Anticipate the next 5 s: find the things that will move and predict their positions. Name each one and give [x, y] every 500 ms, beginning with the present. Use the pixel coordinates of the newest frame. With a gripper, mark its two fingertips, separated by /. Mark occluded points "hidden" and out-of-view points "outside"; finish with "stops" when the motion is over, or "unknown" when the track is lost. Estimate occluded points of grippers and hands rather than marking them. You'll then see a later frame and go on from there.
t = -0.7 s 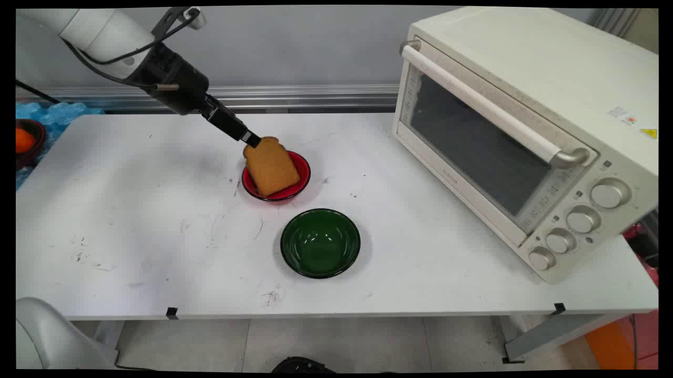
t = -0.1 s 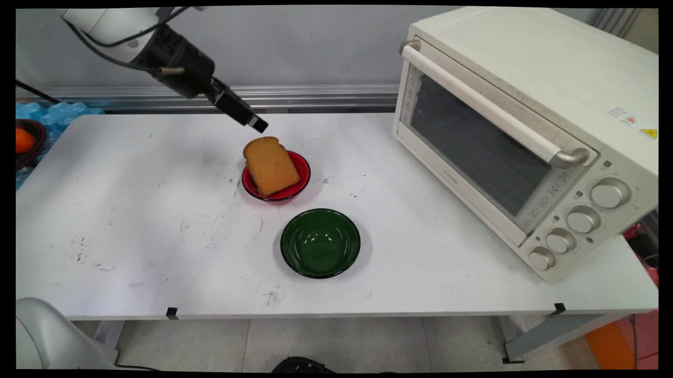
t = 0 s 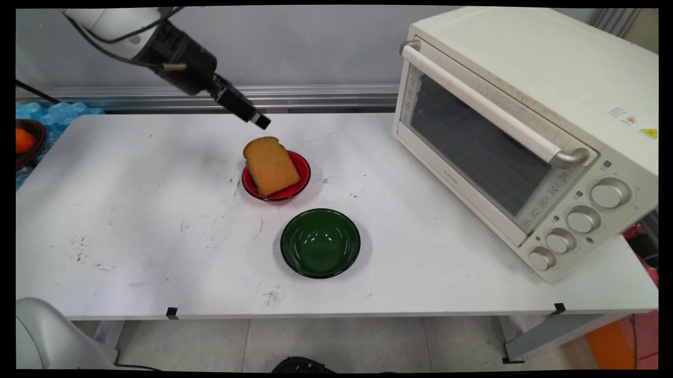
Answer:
robot gripper: [265, 126]/[268, 121] [298, 107]/[302, 101] [333, 92]/[338, 86] [381, 84]/[386, 78] [427, 74]/[432, 68] [457, 68]/[462, 62] [468, 70]/[473, 64] [469, 73]/[474, 67] [465, 73]/[472, 68] [466, 81]/[474, 76] [463, 87]/[472, 82]

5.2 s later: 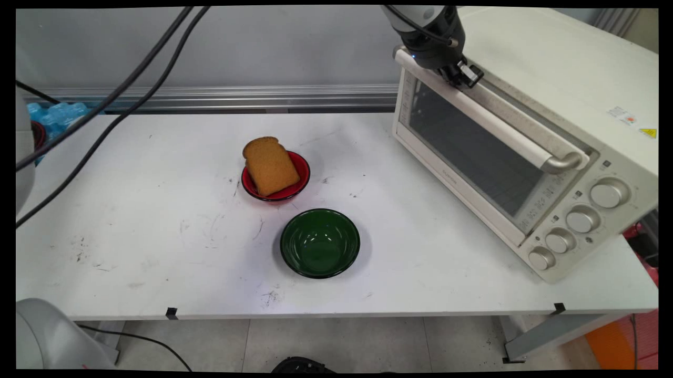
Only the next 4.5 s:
toaster oven glass door: [480, 143] [472, 148] [464, 153] [455, 160] [448, 166] [443, 172] [437, 178] [433, 182] [428, 188] [424, 193]
robot gripper: [461, 89]/[470, 84] [442, 102]/[451, 97] [425, 115]/[434, 110] [410, 130]/[418, 125] [400, 145]/[408, 139] [390, 157]/[398, 152] [380, 166]/[387, 161] [371, 173]/[379, 168] [361, 181]/[370, 175] [353, 187]/[362, 182]

